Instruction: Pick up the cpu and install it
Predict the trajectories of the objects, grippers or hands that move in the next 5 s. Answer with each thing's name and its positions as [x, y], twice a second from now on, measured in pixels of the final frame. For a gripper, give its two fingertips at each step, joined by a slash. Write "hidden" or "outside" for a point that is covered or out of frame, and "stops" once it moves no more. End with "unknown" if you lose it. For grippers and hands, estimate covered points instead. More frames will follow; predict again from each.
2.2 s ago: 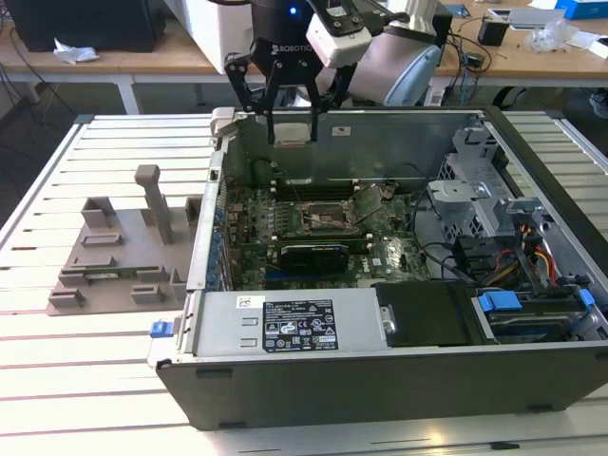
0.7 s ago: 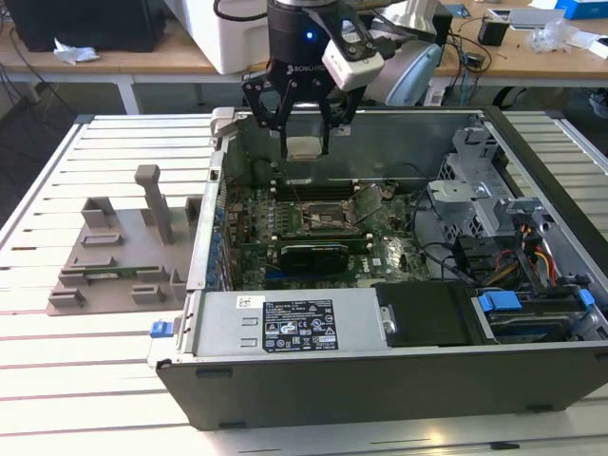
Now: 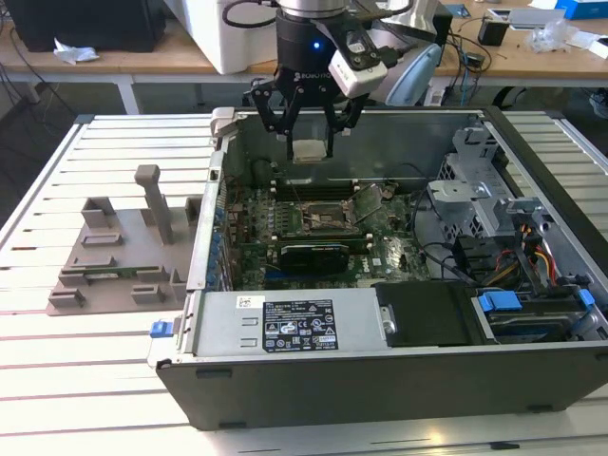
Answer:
square silver CPU: [309, 151] [311, 156] [313, 160] [313, 164] [315, 168] [316, 171] [318, 175] [319, 178] [322, 182] [326, 186] [330, 190]
gripper: [326, 155]/[293, 156] [328, 159]/[295, 161] [328, 164]/[296, 166] [328, 168]/[297, 170] [329, 171]/[297, 173] [329, 174]/[298, 175] [330, 178]/[299, 179] [333, 181]/[302, 183] [338, 185]/[309, 186] [343, 189]/[314, 190] [344, 194]/[315, 196]

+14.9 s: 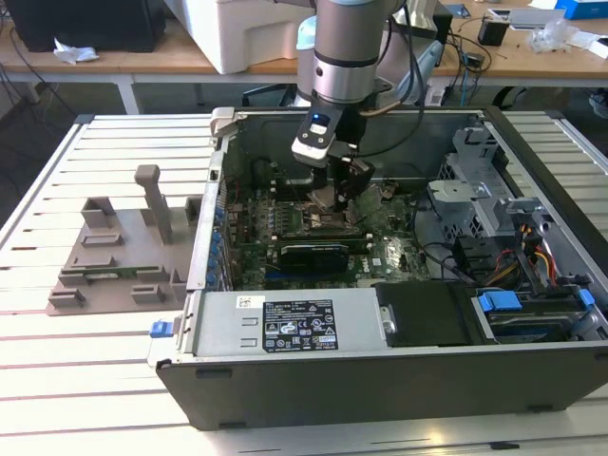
square silver CPU: [327, 197] [326, 196] [326, 196] [326, 196] [325, 196] [325, 198] [324, 202] [324, 206] [324, 209] stops
gripper: [337, 209]/[320, 193] [335, 209]/[321, 192] [333, 210]/[322, 192] [332, 211]/[323, 192] [331, 211]/[323, 193] [329, 211]/[324, 193] [329, 215]/[326, 197] [328, 219]/[325, 201] [327, 222]/[325, 203] stops

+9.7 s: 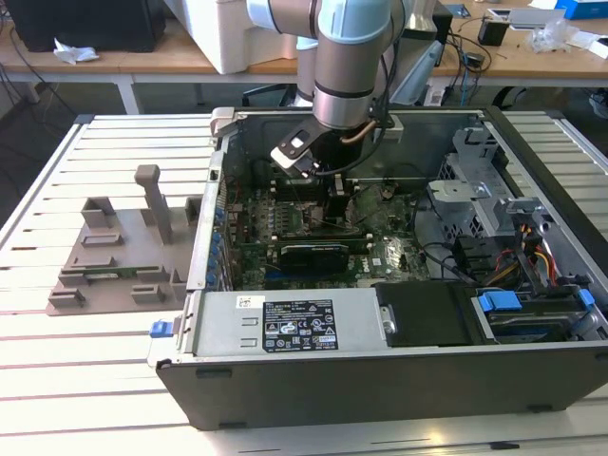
gripper: [327, 226]/[324, 208] [328, 227]/[323, 206] [328, 226]/[323, 206] [328, 225]/[323, 205] [328, 224]/[323, 204] [328, 219]/[324, 201] [326, 215]/[325, 210] [323, 214]/[323, 214] [323, 216]/[323, 216] [327, 217]/[327, 217] [331, 210]/[331, 209]

